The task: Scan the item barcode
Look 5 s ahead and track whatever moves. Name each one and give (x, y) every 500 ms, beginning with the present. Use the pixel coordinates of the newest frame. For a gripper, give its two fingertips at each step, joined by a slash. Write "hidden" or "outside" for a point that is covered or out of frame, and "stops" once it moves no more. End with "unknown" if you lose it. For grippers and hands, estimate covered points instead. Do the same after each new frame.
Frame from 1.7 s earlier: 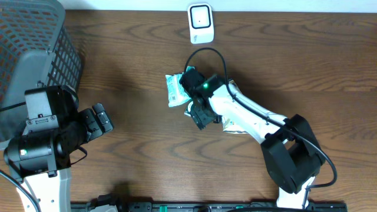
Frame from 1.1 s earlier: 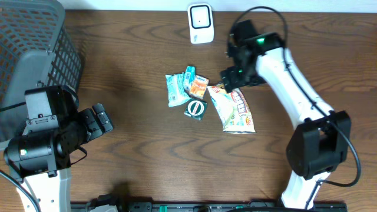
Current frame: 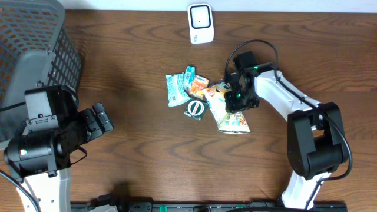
yellow snack bag: (228, 110) (227, 84) (221, 51) (210, 18) (206, 25) (230, 60) (234, 65) (231, 57) (227, 46) (214, 30) (205, 16)
robot's right gripper: (228, 110)/(234, 108) (230, 97)/(230, 97) (227, 43)/(227, 43) (214, 1)/(214, 1) (208, 5)/(208, 5) outside (227, 44)/(246, 42) (234, 57)/(236, 57) (231, 40)/(231, 40) outside outside

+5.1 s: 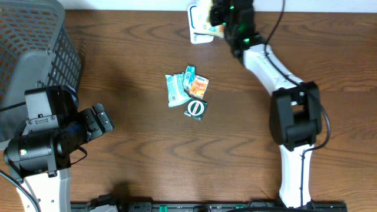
yellow snack bag: (209, 16) (286, 51) (325, 63) (331, 61) stops
robot's right gripper: outside (313, 27)/(315, 27) (314, 49)/(343, 50) (261, 53)/(282, 55) (222, 79)/(242, 79) (196, 91)/(217, 86) (187, 92)/(209, 87) (183, 89)/(203, 84) (183, 105)/(205, 99) (181, 101)/(203, 95) (181, 101)/(205, 95)

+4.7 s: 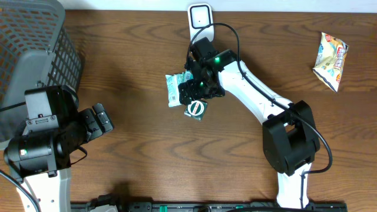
small orange tissue pack: hidden hidden (199, 87) (199, 87) (199, 87) (199, 87) (199, 87) (200, 88) hidden hidden (214, 82)
robot's right gripper: (181, 101)/(204, 95) (182, 100)/(206, 94) (192, 90)/(215, 88) (197, 87)/(213, 86) (194, 88)/(211, 87) (184, 89)/(199, 86) (174, 96)/(188, 92) (179, 96)/(190, 94) (192, 92)/(203, 90) (175, 90)/(186, 87) (175, 76)/(187, 72)

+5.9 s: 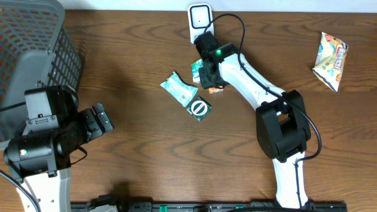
small orange tissue pack: (214, 82) (214, 82) (214, 82) (214, 82) (215, 83) (220, 84) (233, 87) (233, 87) (233, 87) hidden (233, 87)
robot's right gripper: (208, 83)/(219, 81) (201, 71)/(216, 69) (181, 59)/(196, 55) (187, 67)/(202, 63) (201, 75)/(214, 72) (216, 85)/(229, 82) (228, 90)/(243, 86) (207, 87)/(231, 83) (194, 86)/(215, 82) (173, 88)/(190, 80) (186, 81)/(197, 76)

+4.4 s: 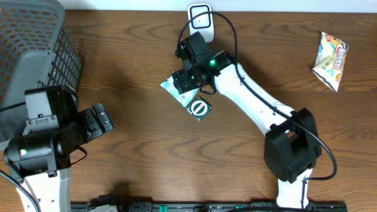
light blue wipes packet: (178, 89) (178, 89) (179, 89) (180, 90) (182, 84) (198, 64) (210, 55) (208, 57) (208, 61) (209, 75) (216, 103)
robot's right gripper: (175, 85)/(192, 78) (182, 83)/(193, 78) (180, 84)/(193, 79) (180, 95)/(186, 93) (182, 97)/(182, 97) (199, 67)/(199, 67) (215, 62)/(215, 62) (210, 64)/(210, 64) (211, 67)/(211, 67) (210, 83)/(211, 83) (221, 116)/(223, 116)

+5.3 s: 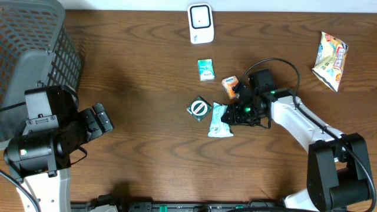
light blue wipes packet: (220, 120) (220, 120) (220, 120) (220, 119) (215, 111) (218, 95) (217, 87) (216, 82) (214, 84) (210, 90) (213, 87)
robot's right gripper: (222, 120)/(231, 120) (224, 116)/(235, 118) (220, 118)/(232, 121) (221, 120)/(223, 120) (213, 108)/(213, 108) (221, 88)/(221, 88) (216, 87)/(216, 87) (215, 82)/(215, 82) (215, 86)/(215, 86) (209, 87)/(209, 87) (213, 85)/(213, 85)

